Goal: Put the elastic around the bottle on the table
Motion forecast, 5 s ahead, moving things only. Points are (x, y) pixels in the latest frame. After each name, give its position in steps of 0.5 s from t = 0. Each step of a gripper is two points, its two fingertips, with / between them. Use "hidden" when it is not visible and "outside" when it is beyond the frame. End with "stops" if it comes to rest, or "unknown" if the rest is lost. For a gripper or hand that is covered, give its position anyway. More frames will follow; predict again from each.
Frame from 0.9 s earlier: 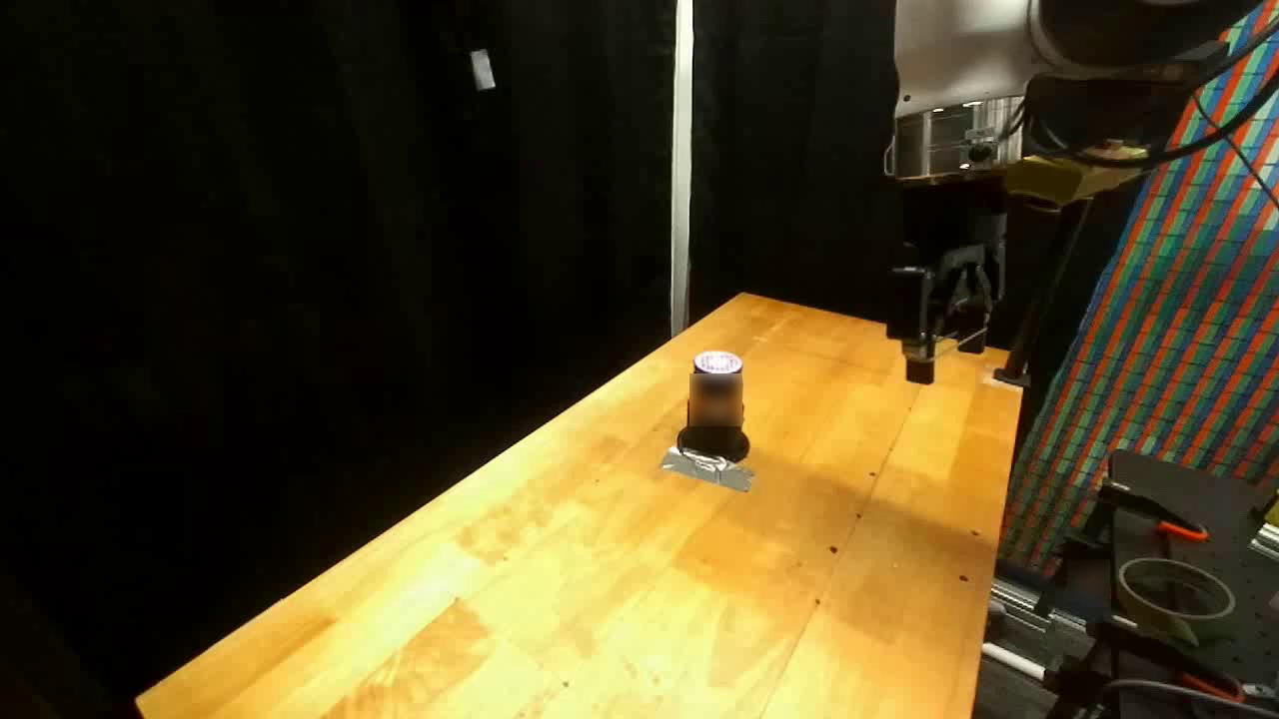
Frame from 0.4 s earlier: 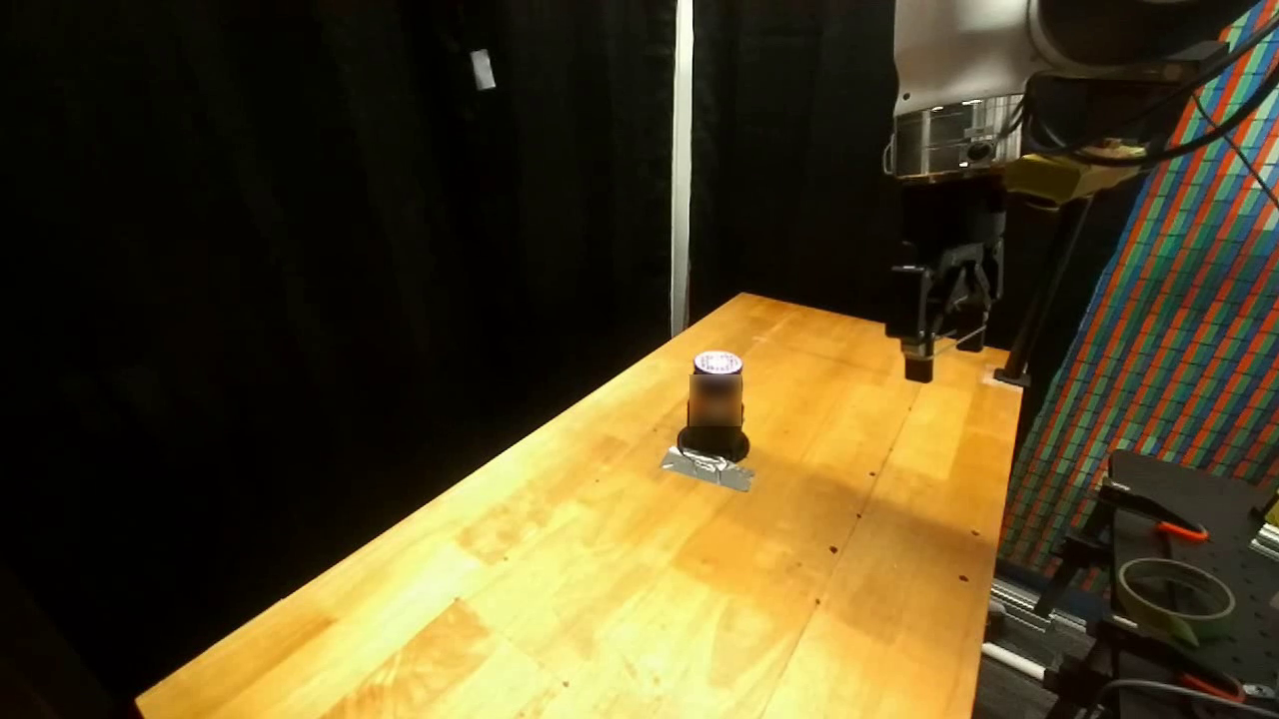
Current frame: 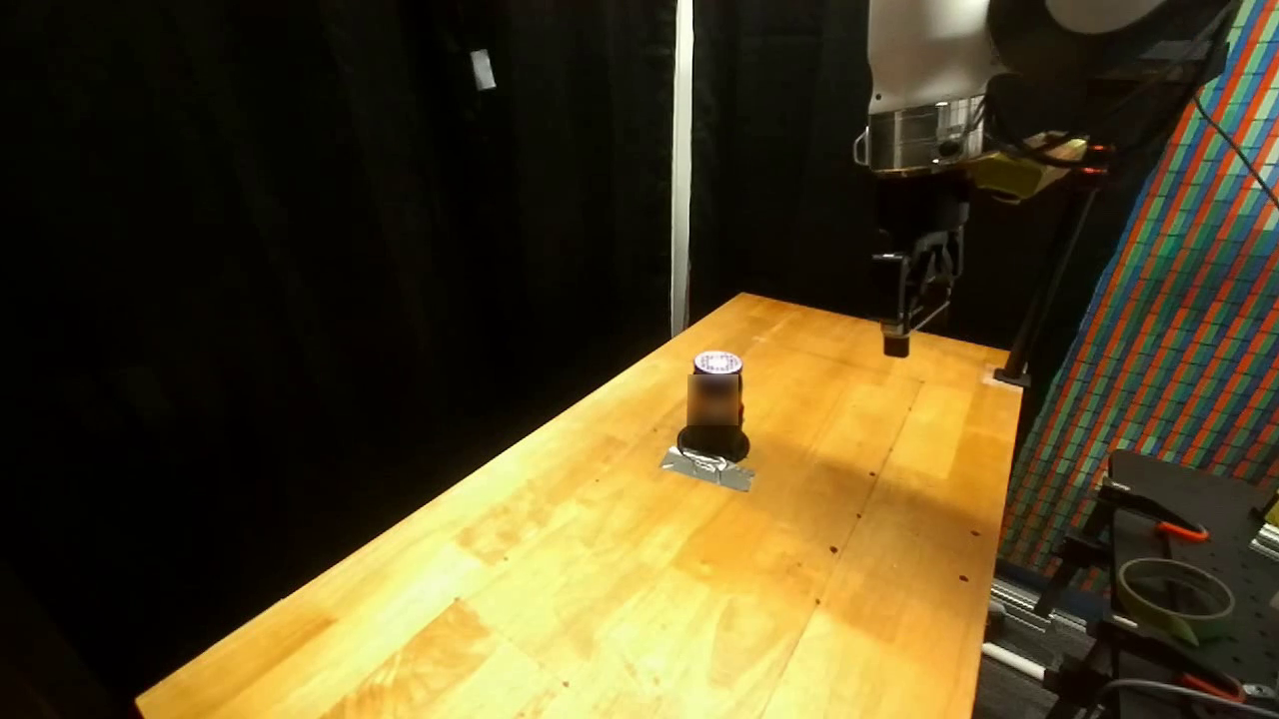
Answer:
thin elastic band: (917, 318) (804, 302) (719, 334) (693, 339) (694, 349) (697, 359) (704, 364) (712, 369) (719, 373) (728, 378) (736, 383)
gripper: (933, 323)/(897, 354) (817, 304)/(801, 331) (736, 336)/(720, 361) (707, 342)/(688, 366) (709, 350)/(690, 373) (714, 361)/(696, 385) (717, 366)/(698, 389) (722, 368)/(704, 393) (737, 372)/(721, 398) (768, 386)/(755, 415) (778, 412)/(772, 425)

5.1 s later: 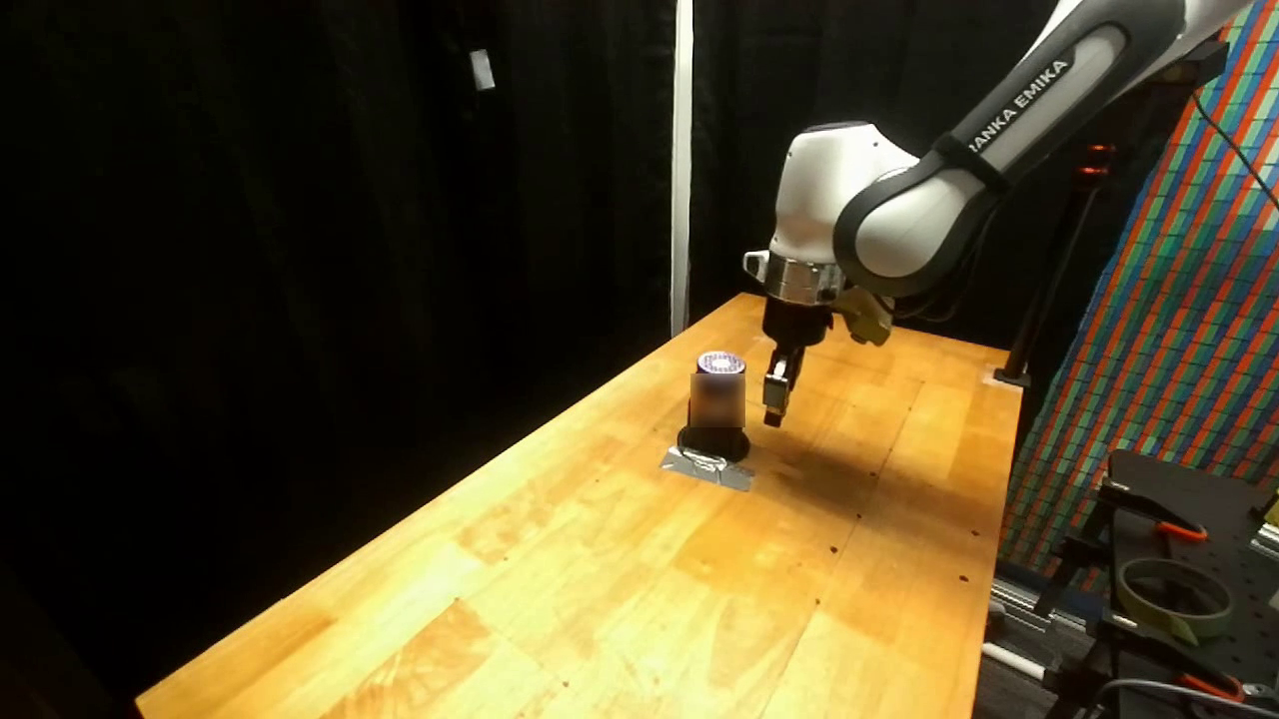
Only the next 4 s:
gripper: (777, 414)/(772, 425) (774, 414)/(770, 422) (764, 382)/(760, 390) (751, 378)/(747, 387) (752, 372)/(749, 382) (743, 361)/(740, 370) (729, 329)/(726, 338) (754, 338)/(746, 361) (822, 311)/(807, 348)

